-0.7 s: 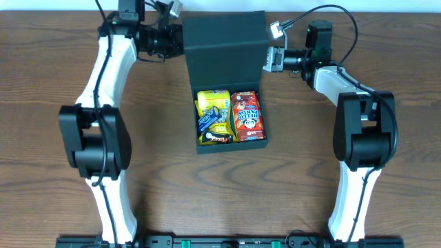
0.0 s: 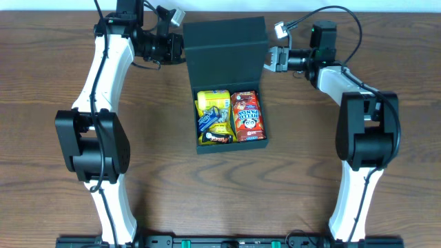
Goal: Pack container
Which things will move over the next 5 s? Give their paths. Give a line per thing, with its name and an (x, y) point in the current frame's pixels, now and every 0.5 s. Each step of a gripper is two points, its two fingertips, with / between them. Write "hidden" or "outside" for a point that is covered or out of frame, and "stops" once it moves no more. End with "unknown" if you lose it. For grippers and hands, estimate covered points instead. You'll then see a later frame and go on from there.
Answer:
dark green box with hinged lid: (227, 84) (230, 100) (232, 116) stops
left gripper: (196, 52)/(196, 50) (197, 65)/(197, 63) (198, 79)/(199, 76) (179, 69)/(180, 67) (165, 89)/(166, 86) (166, 157)/(167, 154) (182, 199)/(166, 191) (179, 194)/(147, 187) (159, 172)/(118, 175) (145, 147)/(105, 152) (145, 143)/(107, 147)
right gripper: (249, 59)/(249, 57) (253, 60)/(253, 58) (257, 61)/(257, 59) (261, 54)/(261, 52) (260, 66)/(260, 64) (284, 143)/(285, 140) (287, 197)/(305, 192) (281, 207)/(309, 201) stops

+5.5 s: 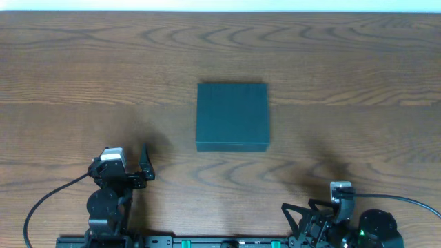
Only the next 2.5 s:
right gripper: (282, 205)/(309, 200) (280, 189)/(310, 174) (276, 186)/(307, 168) (272, 186)/(303, 166) stops

